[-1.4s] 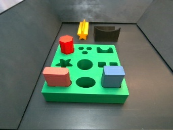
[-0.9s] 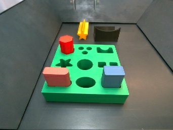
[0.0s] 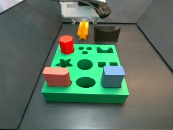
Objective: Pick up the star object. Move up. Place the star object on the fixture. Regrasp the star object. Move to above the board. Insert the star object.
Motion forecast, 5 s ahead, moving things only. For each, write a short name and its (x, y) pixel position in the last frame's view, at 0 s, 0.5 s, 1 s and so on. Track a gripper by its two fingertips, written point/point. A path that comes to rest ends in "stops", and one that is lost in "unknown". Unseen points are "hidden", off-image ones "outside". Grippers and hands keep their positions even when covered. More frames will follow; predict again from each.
yellow star peg: (83, 30) (83, 30) (84, 30) (84, 30) (84, 27) (85, 19) (85, 7) (86, 2) (92, 0) (100, 0) (107, 2)
gripper: (93, 30)/(77, 30) (92, 36)/(77, 36) (88, 36)/(81, 36) (88, 36)/(81, 36) (88, 32)/(82, 33) (89, 24)/(82, 24) (89, 13)/(82, 13) (89, 2)/(81, 3) (98, 2)/(89, 3) (106, 2)/(97, 3) (113, 4)/(104, 5)

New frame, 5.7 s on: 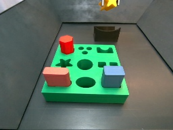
yellow star peg: (108, 4) (108, 6) (108, 9) (108, 13) (108, 19) (107, 26) stops
gripper: (116, 6)/(107, 6) (116, 6)/(107, 6) (116, 5)/(107, 5) (115, 13)/(106, 13) (113, 26)/(105, 26) (120, 23)/(101, 23) (123, 8)/(103, 8) outside outside outside outside

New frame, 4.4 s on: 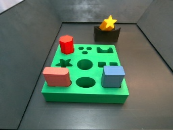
yellow star peg: (107, 26) (107, 26) (107, 26) (107, 26) (107, 26) (107, 26) (108, 23) (110, 20) (112, 15) (114, 7) (114, 0)
gripper: outside outside outside outside outside (123, 3)/(103, 2) (120, 18)/(102, 18) (114, 26)/(106, 26) (120, 15)/(111, 15) outside outside

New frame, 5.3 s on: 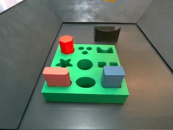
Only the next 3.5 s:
yellow star peg: (112, 0) (95, 0) (87, 0) (81, 8) (76, 15) (71, 23) (67, 32) (64, 39)
gripper: outside outside outside outside outside (78, 12)/(64, 8) (69, 31)/(58, 25) (65, 37)/(55, 32)

